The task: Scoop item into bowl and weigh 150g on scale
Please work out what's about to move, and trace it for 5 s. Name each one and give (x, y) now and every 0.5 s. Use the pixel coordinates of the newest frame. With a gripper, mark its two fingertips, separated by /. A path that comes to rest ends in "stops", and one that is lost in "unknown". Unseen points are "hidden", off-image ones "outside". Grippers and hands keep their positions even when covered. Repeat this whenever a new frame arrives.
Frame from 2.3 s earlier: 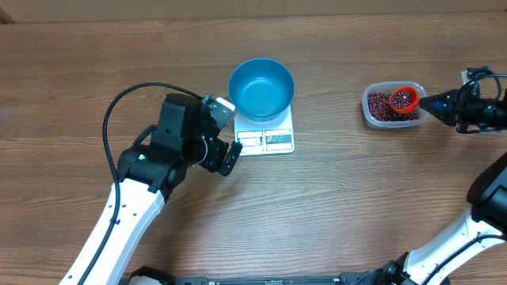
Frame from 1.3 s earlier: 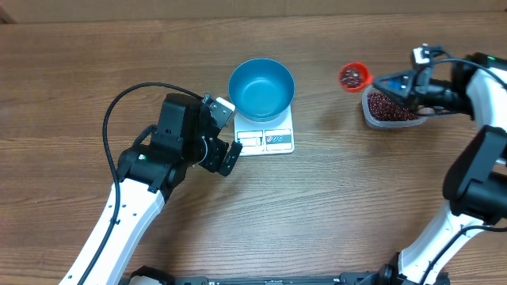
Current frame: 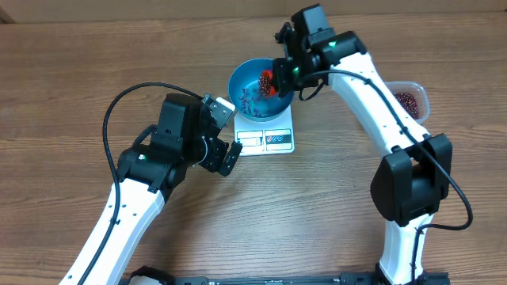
red measuring scoop: (269, 83) hidden hidden hidden hidden hidden (417, 109) (415, 110) hidden (394, 105) (396, 106)
robot's right gripper: (275, 83)/(275, 83) (273, 79)/(273, 79) (271, 81)/(271, 81) (275, 72)/(275, 72) (300, 60)/(300, 60) (425, 73)/(425, 73) (418, 101)/(418, 101) (414, 108)/(414, 108) (399, 112)/(399, 112) (391, 112)/(391, 112) (391, 112)/(391, 112)

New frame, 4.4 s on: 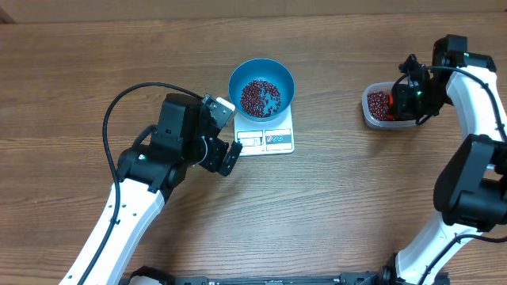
red measuring scoop: (394, 105) (396, 106) (398, 107) (401, 105) (405, 102) (402, 98) (394, 94) (369, 88) (320, 81) (290, 77) hidden
robot's right gripper: (391, 112)/(391, 112) (392, 112)/(392, 112) (398, 115)/(398, 115) (408, 113)/(408, 113) (415, 115)/(415, 115) (417, 111)/(417, 111) (416, 108)/(416, 108) (378, 101)/(378, 101) (330, 99)/(330, 99) (287, 89)/(287, 89) (280, 83)/(280, 83)

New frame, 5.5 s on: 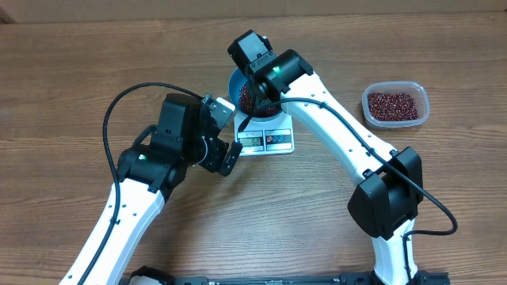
red measuring scoop: hidden (283, 66) (404, 63) (414, 101) (407, 102) (397, 102) (388, 103) (389, 103) (394, 103) (408, 101) (398, 88)
robot's right gripper: (277, 86)/(277, 86) (293, 79)/(293, 79) (407, 74)/(407, 74) (418, 108)/(418, 108) (407, 113)/(407, 113) (390, 116)/(390, 116) (382, 114)/(382, 114) (387, 116)/(387, 116) (396, 113)/(396, 113) (412, 115)/(412, 115) (407, 103)/(407, 103)

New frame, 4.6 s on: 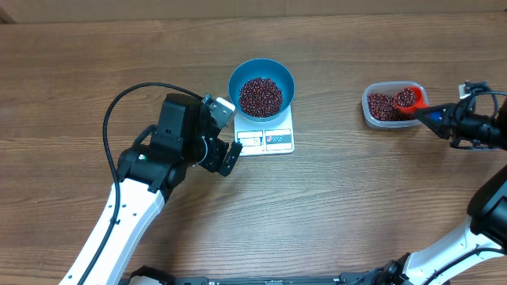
red measuring scoop: (411, 101) (395, 85) (329, 81) (279, 83) (273, 80) (278, 74) hidden hidden (301, 56) (353, 50) (409, 62)
robot's right gripper: (415, 113)/(415, 113) (397, 100)/(397, 100) (338, 98)/(338, 98) (283, 94)/(283, 94) (281, 97)/(281, 97) (283, 88)/(283, 88) (277, 87)/(277, 87) (285, 80)/(285, 80) (308, 70)/(308, 70) (362, 63)/(362, 63) (418, 76)/(418, 76)

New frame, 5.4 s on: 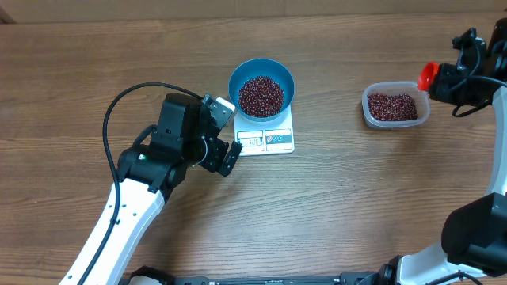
red measuring scoop: (429, 77) (410, 100) (402, 102) (395, 105) (387, 108) (392, 104) (404, 103) (407, 97) (386, 82) (330, 74) (284, 69)
robot's right gripper: (431, 91)/(431, 91) (414, 108)/(414, 108) (406, 113)/(406, 113) (387, 123)/(387, 123) (385, 120)/(385, 120) (390, 111)/(390, 111) (412, 114)/(412, 114) (416, 112)/(416, 112) (393, 95)/(393, 95) (341, 89)/(341, 89) (294, 82)/(294, 82)

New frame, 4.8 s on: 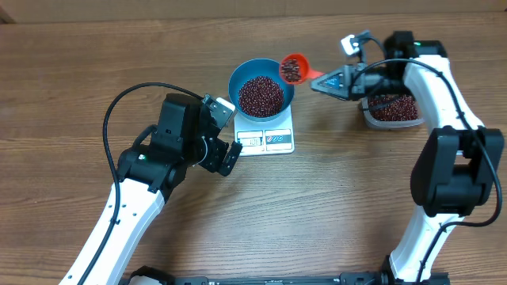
red measuring scoop: (297, 70) (265, 67) (268, 70) (272, 74) (274, 76) (270, 78) stops
robot's right gripper: (311, 86)/(311, 86) (279, 80)/(279, 80) (275, 88)/(275, 88) (283, 86)/(283, 86) (283, 85)/(283, 85) (277, 89)/(277, 89) (277, 88)/(277, 88) (279, 87)/(279, 87) (281, 86)/(281, 86) (280, 88)/(280, 88) (278, 91)/(278, 91)

